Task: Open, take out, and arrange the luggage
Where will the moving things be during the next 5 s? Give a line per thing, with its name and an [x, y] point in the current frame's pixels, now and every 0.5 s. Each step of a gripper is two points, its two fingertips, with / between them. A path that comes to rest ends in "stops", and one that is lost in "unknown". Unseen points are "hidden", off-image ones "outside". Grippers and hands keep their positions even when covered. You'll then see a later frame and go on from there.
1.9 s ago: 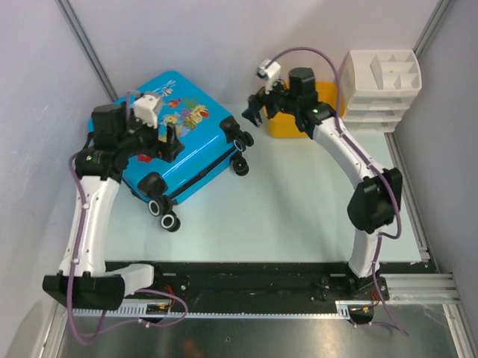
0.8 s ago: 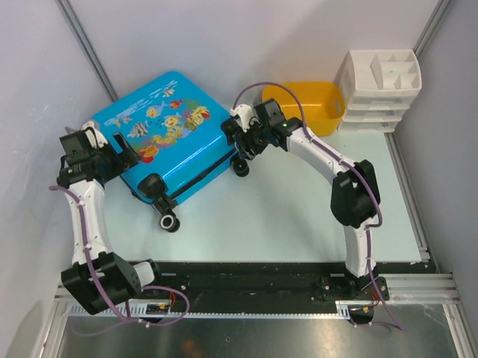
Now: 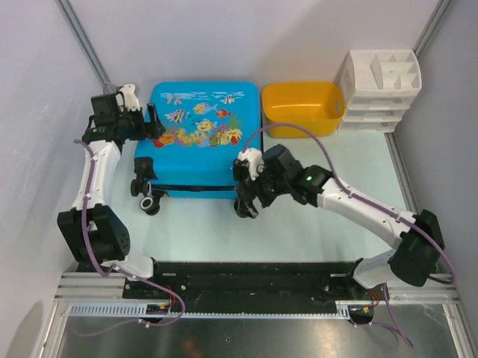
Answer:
blue suitcase with fish print: [199, 142] [199, 142] [195, 142] [190, 143] [187, 144] [187, 144] [187, 144] [187, 145] [187, 145] [186, 146] [184, 149]
robot's left gripper: [142, 130]/[165, 129] [146, 151]/[169, 158] [148, 178]/[167, 178] [148, 152]/[170, 157] [186, 191]/[204, 202] [195, 197]/[211, 205] [199, 195]/[210, 201] [198, 201]/[208, 208] [198, 201]/[208, 207] [198, 200]/[208, 208] [191, 199]/[202, 206]
robot's right gripper: [240, 211]/[255, 194] [270, 178]/[284, 163] [242, 190]/[252, 173] [215, 215]/[223, 195] [245, 185]/[255, 169] [252, 183]/[263, 168] [252, 182]/[263, 166] [239, 198]/[244, 185] [230, 201]/[233, 189] [230, 198]/[231, 194] [233, 189]/[233, 189]

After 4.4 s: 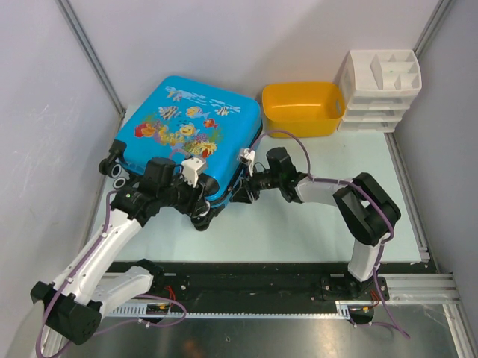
blue suitcase with fish print: [187, 145] [185, 149] [183, 152] [181, 154] [179, 153] [178, 147] [177, 145] [174, 149] [168, 158] [163, 167] [163, 180]
robot's left gripper: [198, 200]/[208, 208] [194, 199]/[205, 206] [174, 199]/[185, 209] [146, 208]/[157, 217] [139, 204]/[149, 214] [135, 192]/[145, 202] [134, 190]/[144, 200] [138, 156]/[164, 176] [111, 98]/[139, 94] [120, 78]/[144, 74] [183, 88]/[199, 98]
robot's right gripper: [229, 199]/[231, 193] [232, 192]/[232, 192] [241, 177]/[241, 177] [264, 162]/[264, 162] [267, 149]/[267, 149] [255, 130]/[255, 130] [239, 119]/[239, 119] [244, 132]/[257, 119] [242, 152]/[253, 140] [233, 195]/[239, 180] [255, 179]/[264, 165]

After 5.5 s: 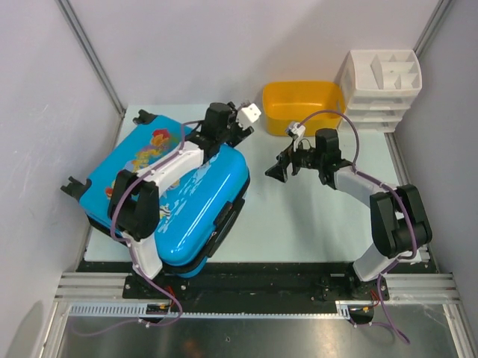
blue suitcase with fish print: [163, 192] [163, 192] [163, 192] [167, 187] [171, 182] [174, 177] stops
robot's left gripper: [226, 119]/[238, 133] [114, 95]/[142, 95] [143, 126]/[161, 114] [172, 103]/[188, 92] [149, 95]/[171, 92] [117, 154]/[142, 150] [75, 160]/[95, 140] [77, 168]/[92, 147] [90, 161]/[97, 152] [75, 138]/[83, 125] [90, 171]/[97, 160]
robot's right gripper: [265, 173]/[276, 158] [262, 188]/[270, 172] [257, 209]/[264, 192] [246, 195]/[255, 179] [254, 184]/[265, 169] [258, 189]/[269, 173] [258, 190]/[269, 174] [258, 190]/[270, 174] [259, 190]/[271, 174] [261, 188]/[273, 173] [247, 214]/[258, 196]

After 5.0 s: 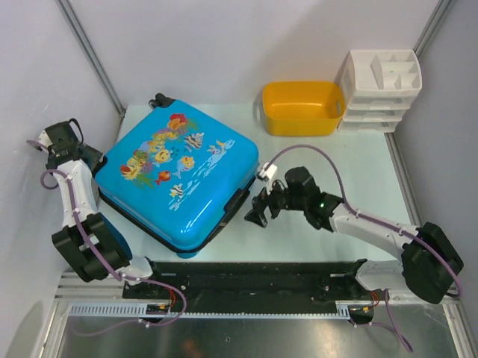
blue suitcase with fish print: [176, 176] [176, 176] [176, 176] [175, 177] [174, 177] [177, 176] [179, 174] [181, 172] [184, 168] [187, 166] [187, 166]
robot's left gripper: [89, 171]/[96, 159] [88, 168]/[95, 156] [87, 166]/[94, 154] [87, 166]/[94, 154] [86, 167]/[92, 155] [86, 167]/[93, 155] [92, 169]/[99, 158] [93, 154]/[103, 146] [100, 140]/[110, 134] [106, 132]/[117, 127] [104, 136]/[115, 130]
robot's right gripper: [245, 217]/[256, 199] [221, 230]/[229, 211] [218, 224]/[223, 213] [220, 225]/[224, 219] [222, 220]/[222, 220] [236, 212]/[236, 212] [261, 183]/[261, 183] [270, 159]/[270, 159] [261, 148]/[261, 148] [252, 146]/[252, 146] [247, 134]/[255, 124]

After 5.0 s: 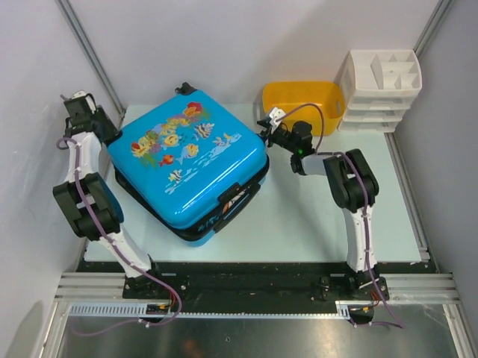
blue suitcase with fish print: [187, 166] [187, 167] [182, 173] [180, 173] [181, 164] [183, 155] [187, 150] [191, 147] [189, 145] [183, 144] [180, 142]
robot's left gripper: [104, 137]/[115, 131] [100, 150]/[111, 143] [91, 177]/[100, 167] [86, 191]/[92, 178] [93, 189]/[96, 176] [103, 184]/[105, 171] [112, 166]/[111, 152] [113, 150]/[110, 136] [112, 153]/[111, 132] [107, 131]/[131, 123] [126, 129]/[155, 148]
robot's right gripper: [248, 134]/[256, 122] [266, 143]/[280, 127] [247, 215]/[257, 201] [238, 191]/[249, 180] [237, 149]/[250, 137] [241, 158]/[254, 141] [228, 221]/[230, 195] [213, 197]/[217, 173] [214, 173]/[222, 151] [213, 153]/[224, 131] [210, 128]/[224, 107]

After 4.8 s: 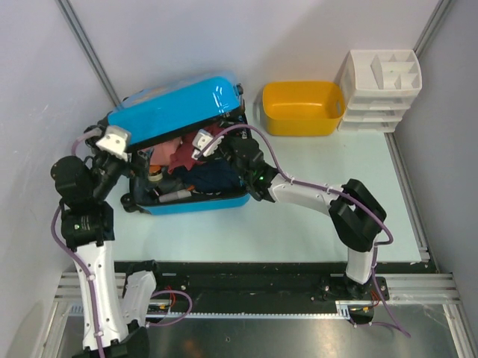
blue suitcase with fish print: [181, 143] [176, 141] [170, 132] [168, 126] [166, 123] [159, 116] [151, 108] stops
robot's left gripper: [121, 132]/[152, 146] [144, 117]/[168, 139] [143, 102]/[143, 102] [132, 82]/[132, 82] [126, 77]/[126, 77] [114, 77]/[114, 77] [108, 72]/[108, 72] [115, 60]/[115, 60] [115, 58]/[115, 58] [115, 56]/[115, 56] [111, 52]/[111, 52]
robot's right gripper: [210, 135]/[224, 114] [206, 122]/[221, 101] [214, 149]/[225, 125] [214, 209]/[212, 182] [221, 207]/[219, 197] [240, 181]/[239, 180] [230, 157]/[229, 148] [241, 160]/[243, 138] [205, 171]/[202, 148] [200, 200]/[192, 178] [196, 189]/[194, 185]

